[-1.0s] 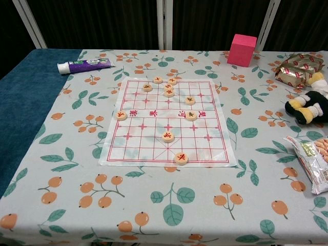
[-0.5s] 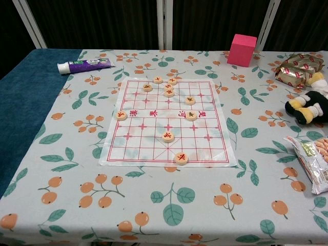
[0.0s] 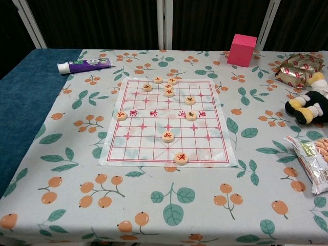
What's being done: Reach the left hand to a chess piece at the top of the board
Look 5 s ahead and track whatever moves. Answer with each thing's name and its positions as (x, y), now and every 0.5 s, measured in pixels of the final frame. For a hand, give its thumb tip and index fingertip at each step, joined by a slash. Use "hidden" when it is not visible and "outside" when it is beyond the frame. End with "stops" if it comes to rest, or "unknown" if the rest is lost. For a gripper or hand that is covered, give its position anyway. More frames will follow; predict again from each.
round wooden chess piece: (147, 88) (147, 88) (147, 88) (147, 88) (147, 88) (147, 88) (147, 88) (149, 88) (144, 74) (144, 78) (144, 79)
left robot hand: outside (122, 66)/(133, 38) (134, 77)/(140, 54) (147, 82)/(150, 67) (148, 91)/(151, 78) (143, 92)/(147, 83) (145, 93)/(148, 83) (147, 92)/(148, 84) (142, 78)/(143, 70) stops

